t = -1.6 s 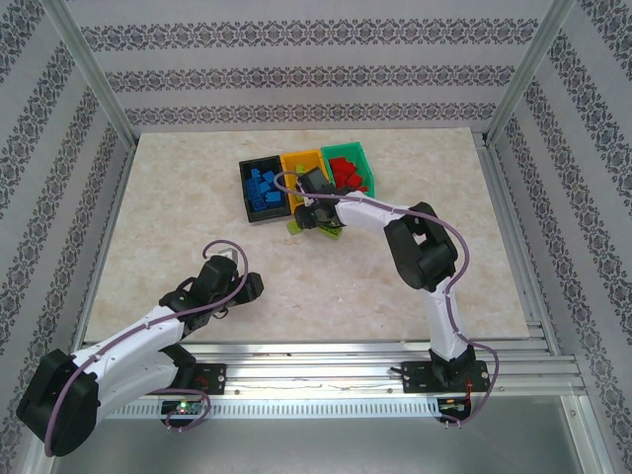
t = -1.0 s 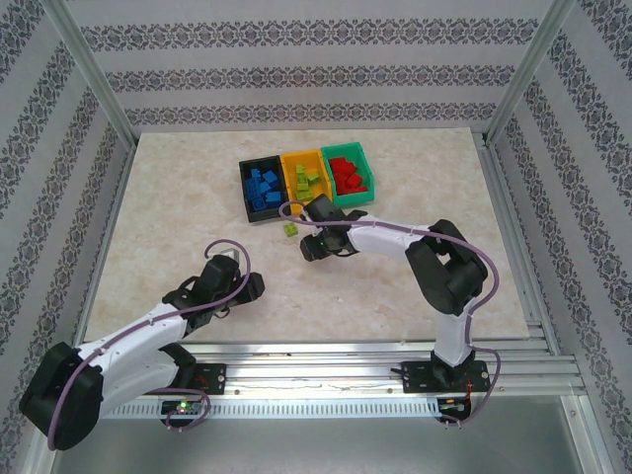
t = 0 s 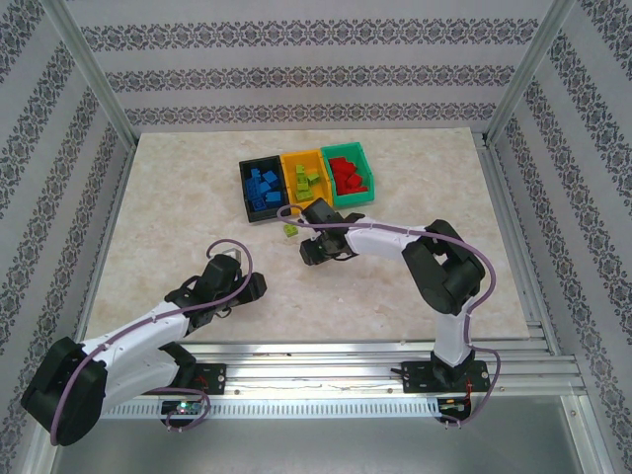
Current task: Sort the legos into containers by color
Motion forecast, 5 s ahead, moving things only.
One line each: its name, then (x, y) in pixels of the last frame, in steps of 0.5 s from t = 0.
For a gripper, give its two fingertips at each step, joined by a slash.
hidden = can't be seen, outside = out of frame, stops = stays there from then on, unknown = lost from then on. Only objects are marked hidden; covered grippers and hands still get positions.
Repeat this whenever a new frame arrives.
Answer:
robot's left gripper: (245, 286)/(261, 282) (245, 287)/(262, 283) (246, 287)/(262, 282) (252, 283)/(269, 278) (272, 255)/(289, 252) (280, 229)/(300, 228) (282, 227)/(301, 226) (283, 232)/(297, 231) (289, 234)/(301, 234) (307, 213)/(320, 214) (307, 176)/(320, 176)
robot's right gripper: (308, 255)/(317, 252) (305, 202)/(314, 200) (299, 175)/(313, 174) (319, 202)/(335, 200) (345, 248)/(360, 245) (359, 263)/(375, 260) (357, 258)/(373, 255) stops

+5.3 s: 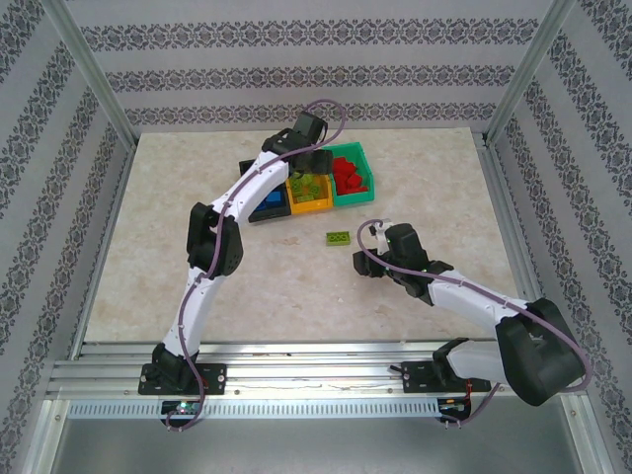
robot's left gripper: (303, 162)/(322, 163) (294, 192)/(314, 194) (264, 230)/(285, 230) (244, 256)/(265, 256) (241, 262)/(262, 261) (239, 264)/(260, 263) (238, 268)/(259, 266) (240, 267)/(261, 266) (243, 270)/(264, 268) (249, 272)/(268, 269) (248, 275)/(268, 271)
robot's right gripper: (356, 256)/(373, 253) (357, 258)/(373, 255) (355, 259)/(372, 256) (345, 250)/(364, 248) (332, 239)/(355, 236) (324, 240)/(349, 236) (322, 244)/(345, 237) (324, 244)/(342, 239) (324, 240)/(341, 235) (306, 186)/(323, 182) (293, 162)/(314, 160)

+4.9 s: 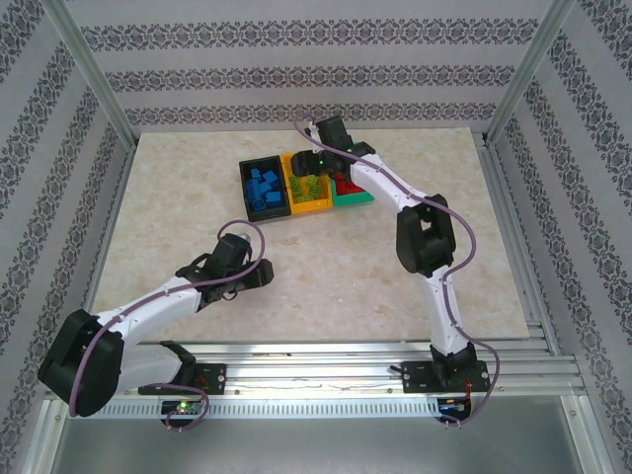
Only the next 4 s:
robot's left gripper: (249, 274)/(268, 270) (247, 272)/(267, 268) (237, 268)/(257, 264) (206, 256)/(233, 250) (163, 246)/(203, 238) (157, 258)/(194, 249) (158, 244)/(192, 234) (178, 237)/(210, 233) (175, 229)/(208, 225)
robot's right gripper: (297, 166)/(316, 163) (294, 175)/(316, 172) (314, 198)/(337, 192) (364, 225)/(392, 220) (432, 216)/(468, 226) (428, 222)/(462, 230) (410, 223)/(444, 224) (403, 218)/(436, 216) (402, 218)/(435, 216)

